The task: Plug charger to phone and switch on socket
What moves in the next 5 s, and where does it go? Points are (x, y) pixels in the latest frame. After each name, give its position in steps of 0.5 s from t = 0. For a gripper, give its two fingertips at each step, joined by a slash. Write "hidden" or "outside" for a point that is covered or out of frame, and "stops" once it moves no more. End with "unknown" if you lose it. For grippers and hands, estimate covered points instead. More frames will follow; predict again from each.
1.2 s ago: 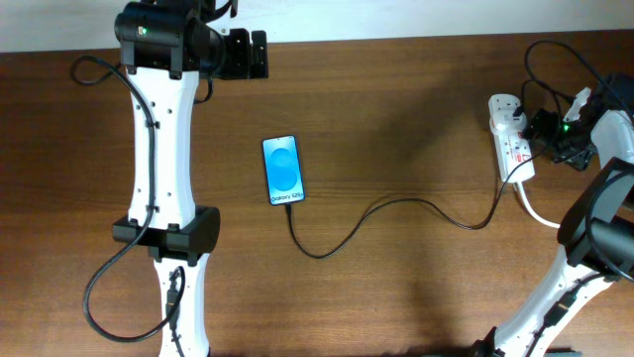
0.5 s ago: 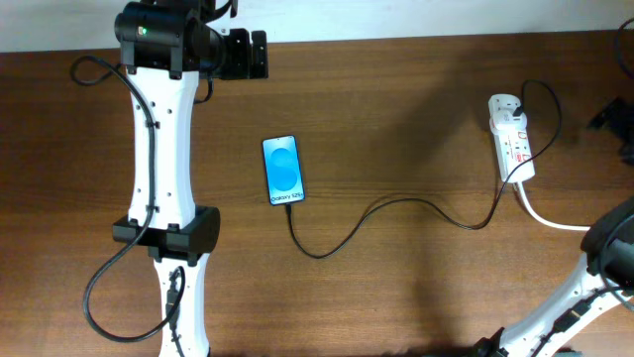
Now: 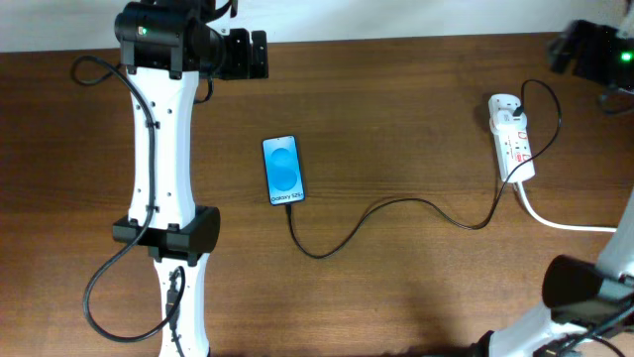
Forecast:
robot's left gripper: (210, 67)/(263, 63) (210, 68)/(263, 63) (210, 67)/(263, 63) (210, 68)/(263, 63) (210, 68)/(263, 63) (210, 68)/(263, 63) (210, 67)/(263, 63) (210, 69)/(263, 64) (178, 87)/(237, 91) (147, 183)/(208, 186) (161, 215)/(218, 219)
robot's right gripper: (542, 49)/(597, 65) (476, 106)/(532, 109) (480, 189)/(546, 179) (430, 233)/(476, 227) (436, 186)/(487, 177) (442, 217)/(494, 209) stops

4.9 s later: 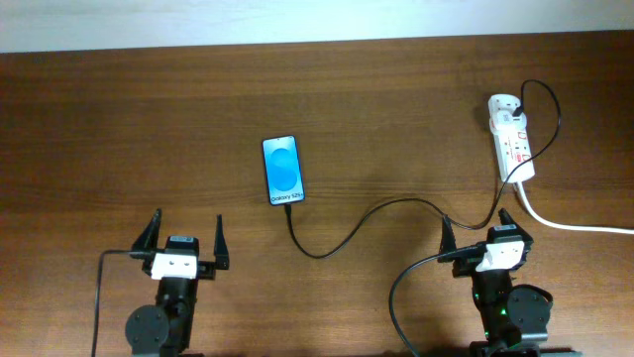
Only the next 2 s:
robot's left gripper: (159, 212)/(217, 216) (167, 225)/(222, 228) stops

